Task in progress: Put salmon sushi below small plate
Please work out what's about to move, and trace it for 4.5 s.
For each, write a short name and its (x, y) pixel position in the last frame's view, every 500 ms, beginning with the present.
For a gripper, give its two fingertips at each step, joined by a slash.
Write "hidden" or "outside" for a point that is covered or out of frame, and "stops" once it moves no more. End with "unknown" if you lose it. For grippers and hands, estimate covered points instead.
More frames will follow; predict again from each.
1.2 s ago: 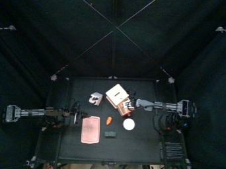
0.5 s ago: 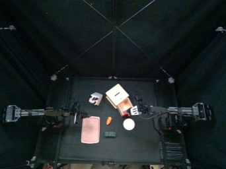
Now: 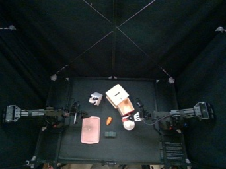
salmon sushi: (125, 119) (126, 124) (127, 129) (127, 132) (127, 134) (128, 136) (130, 137) (131, 137) stops
robot's right gripper: (127, 119)/(130, 117) (127, 128)/(131, 126) (128, 132)/(132, 130) (128, 132)/(132, 130) (128, 134)/(132, 133) (129, 137)/(133, 136) (130, 137)/(136, 136) (132, 136)/(138, 135) (132, 134)/(139, 133) (131, 137)/(139, 135)

